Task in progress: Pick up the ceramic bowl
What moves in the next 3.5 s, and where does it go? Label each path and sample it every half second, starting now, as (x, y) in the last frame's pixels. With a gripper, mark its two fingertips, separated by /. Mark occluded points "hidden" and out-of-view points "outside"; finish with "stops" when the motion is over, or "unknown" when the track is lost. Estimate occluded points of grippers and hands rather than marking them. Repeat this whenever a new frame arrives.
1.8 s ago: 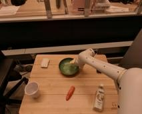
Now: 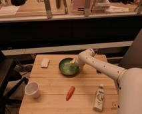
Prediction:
green ceramic bowl: (69, 67) (69, 67) (67, 66) (66, 64) (66, 62) (64, 61) (63, 61) (62, 60)
robot's right gripper: (82, 69)/(71, 64) (80, 69)/(73, 65) (76, 67)/(75, 67) (76, 65)/(76, 65) (76, 63)/(76, 63) (75, 62)/(74, 61) (73, 61)/(72, 60) (73, 60)/(73, 60)

